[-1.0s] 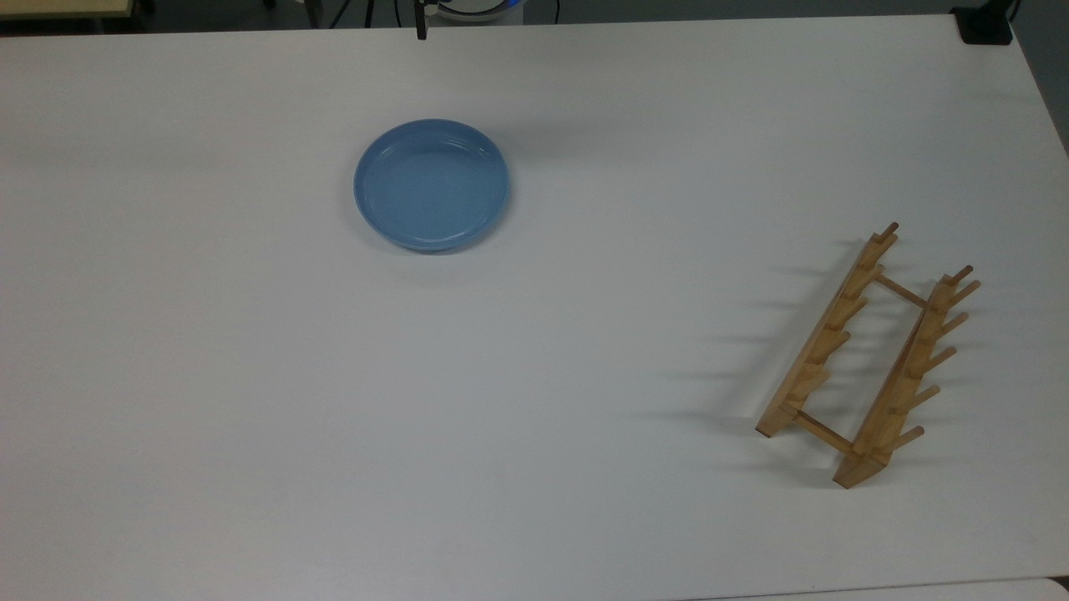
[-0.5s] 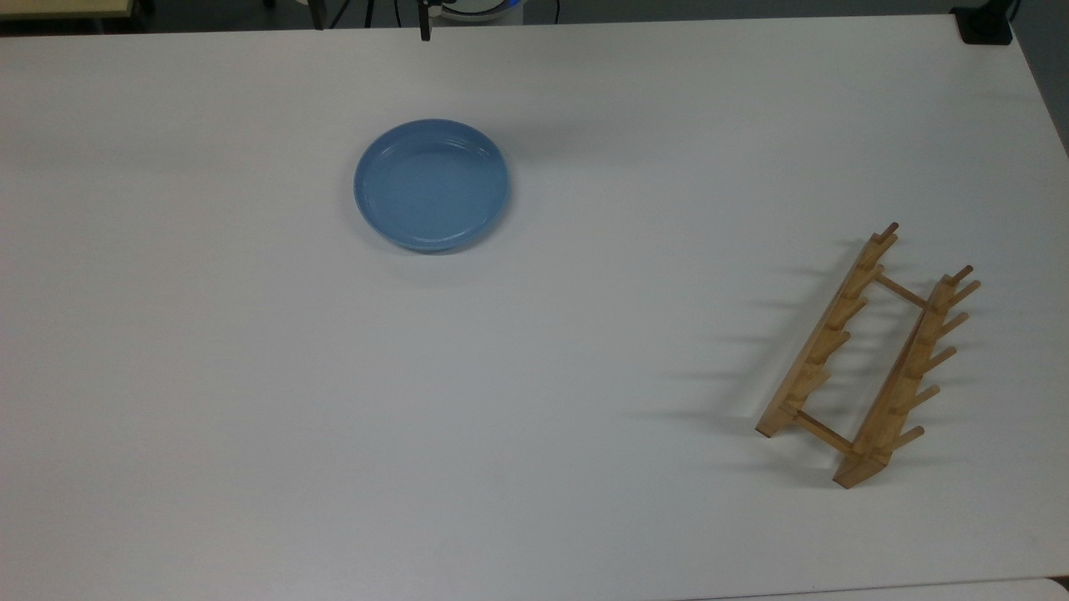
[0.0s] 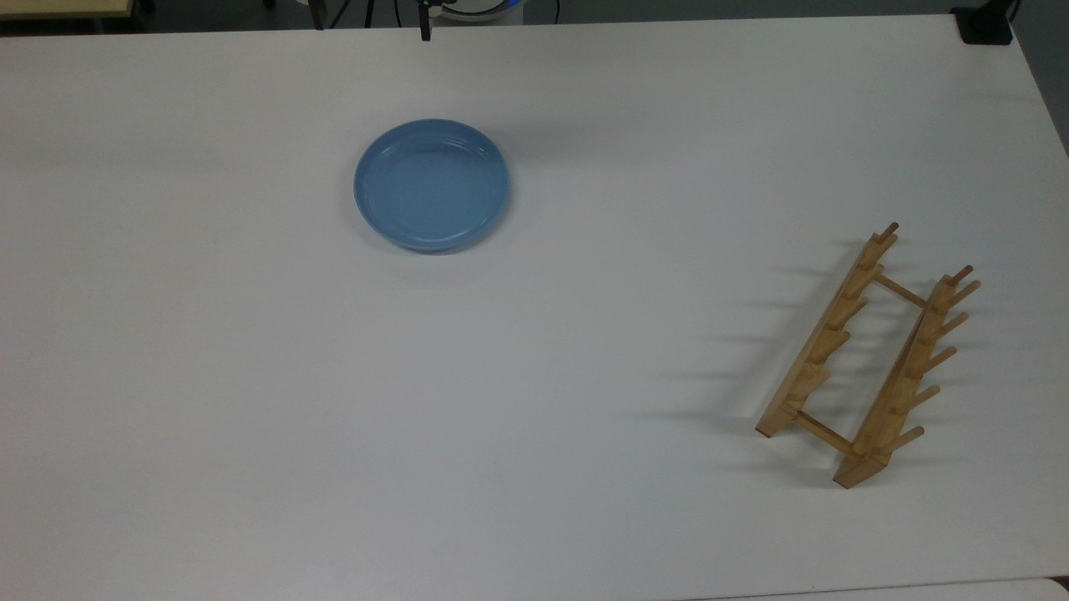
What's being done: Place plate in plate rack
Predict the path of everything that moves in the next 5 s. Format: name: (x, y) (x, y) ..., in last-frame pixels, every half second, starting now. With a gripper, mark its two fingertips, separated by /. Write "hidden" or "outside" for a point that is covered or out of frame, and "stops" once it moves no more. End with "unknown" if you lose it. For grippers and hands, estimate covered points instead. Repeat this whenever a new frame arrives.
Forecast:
blue plate: (431, 185) (431, 185) (431, 185) (431, 185) (431, 185) (431, 185) (428, 200) (431, 210) (539, 174) (688, 147) (830, 152)
gripper: (326, 25)/(422, 35) (329, 33)/(425, 32) (321, 65)/(407, 54) (306, 138)/(382, 129) (295, 177)/(362, 177) (323, 188)/(368, 191) (350, 197)/(359, 197) (345, 194)/(349, 194) (412, 137)/(417, 137) (578, 97)/(584, 98) (739, 80)/(744, 82)

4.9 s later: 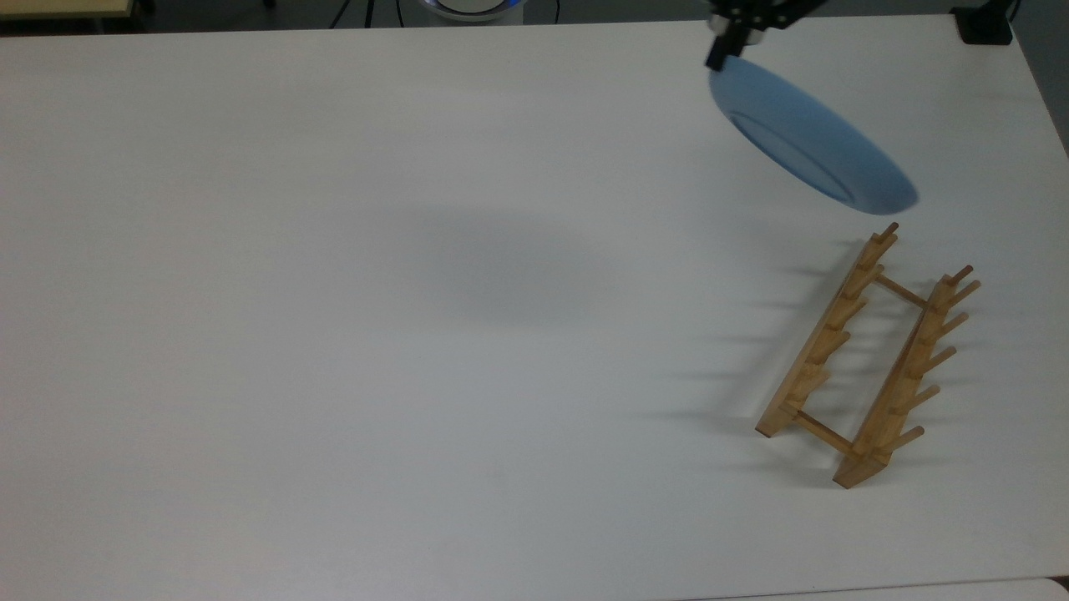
blue plate: (813, 135) (892, 210) (949, 221) (955, 244) (948, 258) (940, 270) (926, 283) (921, 301) stops
gripper: (715, 72)/(721, 74) (802, 153)/(806, 155) (863, 166)/(867, 168) (878, 196)/(881, 197) (868, 206)/(872, 208) (861, 224)/(865, 226) (865, 232)/(869, 234) (848, 224)/(885, 240) (838, 165)/(918, 195) (744, 39)/(841, 73) outside

